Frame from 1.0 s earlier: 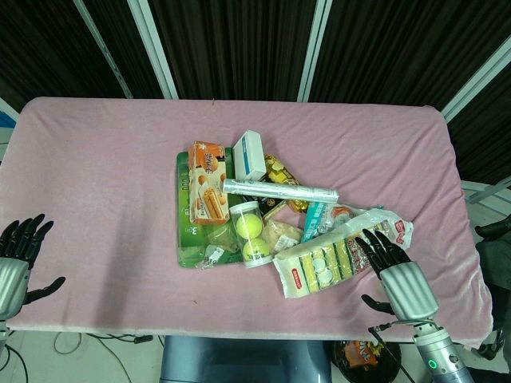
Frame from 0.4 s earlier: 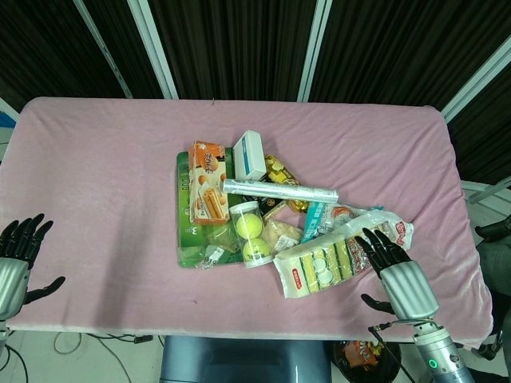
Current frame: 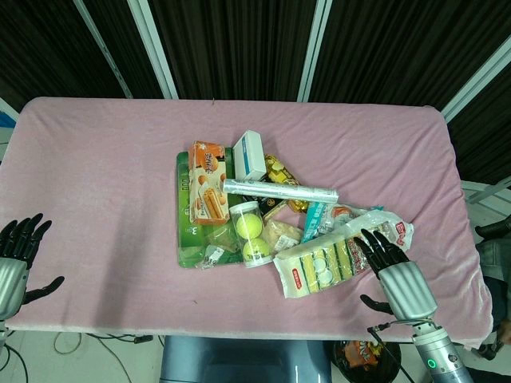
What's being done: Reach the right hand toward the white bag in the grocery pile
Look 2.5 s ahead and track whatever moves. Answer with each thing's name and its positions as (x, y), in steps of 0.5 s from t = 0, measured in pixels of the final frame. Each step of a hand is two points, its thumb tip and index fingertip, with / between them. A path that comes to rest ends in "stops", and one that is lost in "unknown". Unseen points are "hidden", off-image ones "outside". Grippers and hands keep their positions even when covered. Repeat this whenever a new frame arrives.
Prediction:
white bag of sponges: (343, 252) (343, 252) (340, 249) (334, 239) (332, 242) (354, 238)
right robot hand: (361, 297)/(354, 238) (348, 296)/(335, 242) (325, 282)/(310, 233) (313, 267)/(294, 223) (311, 270)/(295, 236) (333, 266)/(323, 223)

